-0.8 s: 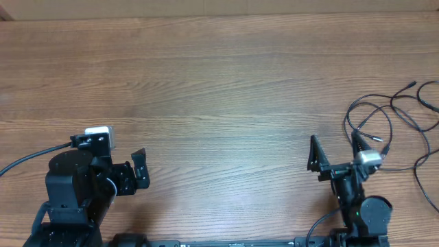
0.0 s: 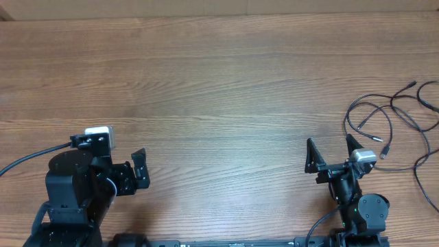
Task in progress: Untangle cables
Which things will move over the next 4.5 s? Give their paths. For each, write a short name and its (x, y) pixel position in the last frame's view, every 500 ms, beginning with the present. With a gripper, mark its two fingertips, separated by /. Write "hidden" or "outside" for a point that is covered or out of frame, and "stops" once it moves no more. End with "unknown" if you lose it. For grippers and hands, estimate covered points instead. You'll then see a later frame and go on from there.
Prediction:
robot's left gripper: (101, 155)/(143, 151) (101, 155)/(143, 151) (103, 151)/(145, 148) (124, 134)/(162, 140) (116, 134)/(155, 138) (122, 144)/(159, 145) stops

